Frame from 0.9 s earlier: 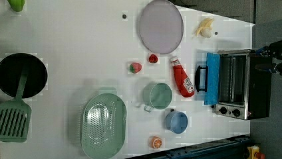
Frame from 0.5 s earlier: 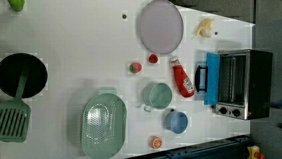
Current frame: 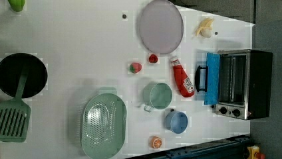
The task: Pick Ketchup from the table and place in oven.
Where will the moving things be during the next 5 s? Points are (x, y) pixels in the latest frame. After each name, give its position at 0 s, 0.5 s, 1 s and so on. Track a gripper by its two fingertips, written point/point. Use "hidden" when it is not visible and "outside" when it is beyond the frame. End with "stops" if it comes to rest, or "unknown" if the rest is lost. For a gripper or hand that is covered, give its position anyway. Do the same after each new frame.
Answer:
red ketchup bottle: (183, 78) (183, 78) (183, 78) (183, 78) (183, 76) (188, 71) (209, 69) (239, 65) (242, 68) (232, 75) (231, 76)
robot gripper: outside (197, 90)/(211, 98) (191, 86)/(209, 90) (181, 85)/(199, 85) (174, 87)/(189, 86) (176, 84)/(191, 83) (194, 83)/(212, 83) (222, 80)/(241, 81) (225, 80)/(243, 81) (216, 82)/(233, 84) (214, 81)/(231, 84)

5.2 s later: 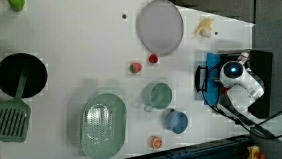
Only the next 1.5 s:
red ketchup bottle: (233, 74) (226, 67) stops
robot gripper: (215, 80)/(233, 83) (213, 80)/(236, 82) (228, 70)/(242, 81) (243, 60)/(248, 80)

